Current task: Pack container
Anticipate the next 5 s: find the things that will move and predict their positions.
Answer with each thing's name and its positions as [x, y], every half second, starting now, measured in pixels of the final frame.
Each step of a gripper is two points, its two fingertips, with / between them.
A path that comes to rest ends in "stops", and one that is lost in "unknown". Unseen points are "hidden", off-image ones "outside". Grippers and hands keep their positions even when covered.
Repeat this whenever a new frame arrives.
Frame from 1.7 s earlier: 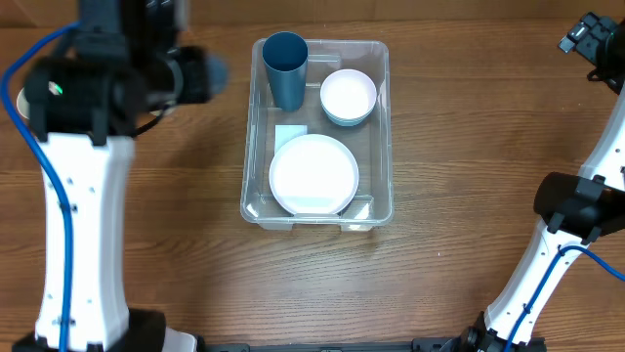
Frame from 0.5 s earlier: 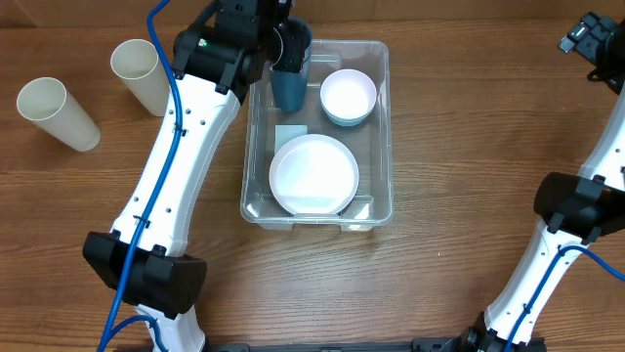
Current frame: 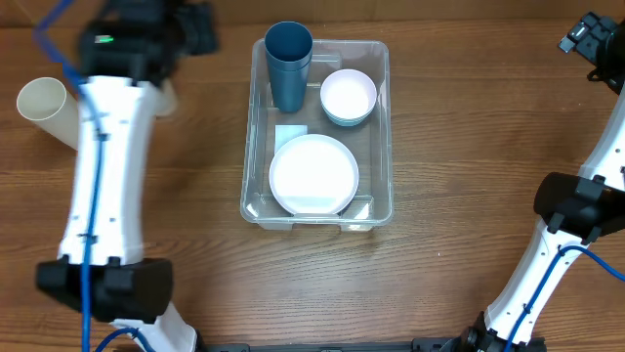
cream cup: [143, 77] [194, 82] [245, 86] [278, 97] [281, 107] stops
cream cup: [58, 114] [58, 114] [58, 114] [58, 114] [58, 114] [58, 114] [58, 114] [67, 121] [155, 86] [248, 56] [278, 83]
robot's left gripper: [175, 31]/[207, 25] [149, 65]/[175, 57] [150, 50]/[151, 50] [304, 98]/[304, 98] [293, 104]/[301, 106] [277, 60]/[305, 67] [17, 82]/[74, 52] [80, 102]/[93, 94] [74, 67]/[74, 67] [291, 65]/[291, 65] [290, 67]/[290, 67]

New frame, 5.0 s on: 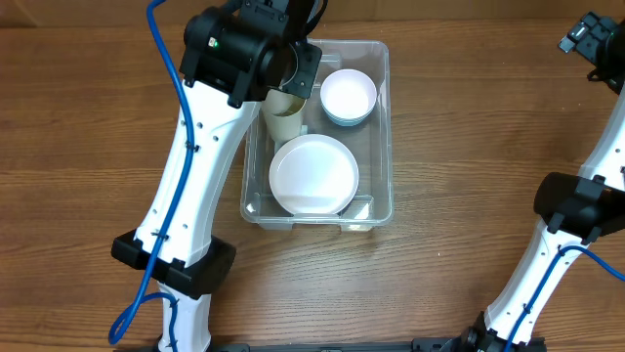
cream cup: [278, 83] [280, 93] [282, 101] stops
robot's left gripper: [290, 67]/[290, 67] [289, 66]/[300, 69] [214, 62]/[284, 80] [142, 101]/[227, 119] [159, 166]/[224, 187] [181, 201]/[233, 214] stops
robot's right gripper: [569, 49]/[612, 83] [569, 49]/[612, 83] [569, 49]/[612, 83] [569, 49]/[612, 83] [570, 49]/[612, 83] [570, 49]/[612, 83] [567, 48]/[610, 82] outside [503, 121]/[551, 132] [447, 191]/[486, 193] [437, 200]/[476, 202]

